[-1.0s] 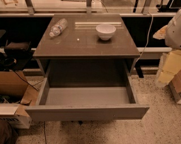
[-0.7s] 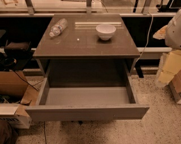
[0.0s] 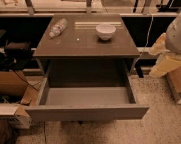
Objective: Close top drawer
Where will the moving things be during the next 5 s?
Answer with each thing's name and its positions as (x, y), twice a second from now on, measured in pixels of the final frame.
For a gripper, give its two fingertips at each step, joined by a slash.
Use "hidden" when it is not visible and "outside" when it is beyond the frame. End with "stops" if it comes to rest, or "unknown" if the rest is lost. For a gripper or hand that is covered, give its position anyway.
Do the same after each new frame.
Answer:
grey top drawer: (87, 91) (87, 91) (87, 91) (87, 91) (87, 91) (87, 91) (87, 90) (87, 90) (87, 89) (87, 87) (87, 81)
robot gripper with yellow fingers: (150, 53)/(151, 74) (149, 70)/(150, 76) (147, 83)/(147, 88) (140, 94)/(141, 99) (133, 106)/(134, 109) (126, 114)/(127, 118) (119, 114)/(120, 117) (114, 113)/(115, 115) (112, 112)/(113, 114) (110, 109)/(112, 112) (109, 104)/(110, 107)

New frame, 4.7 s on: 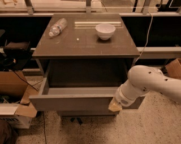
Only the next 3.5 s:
grey top drawer: (87, 86) (87, 79) (87, 77) (86, 77) (86, 75) stops
robot gripper with yellow fingers: (109, 107)/(111, 110) (108, 103)/(110, 105) (107, 98)/(109, 100) (106, 92)/(108, 95) (105, 88)/(107, 90) (106, 86)/(105, 93) (107, 84)/(104, 95) (108, 83)/(103, 97)

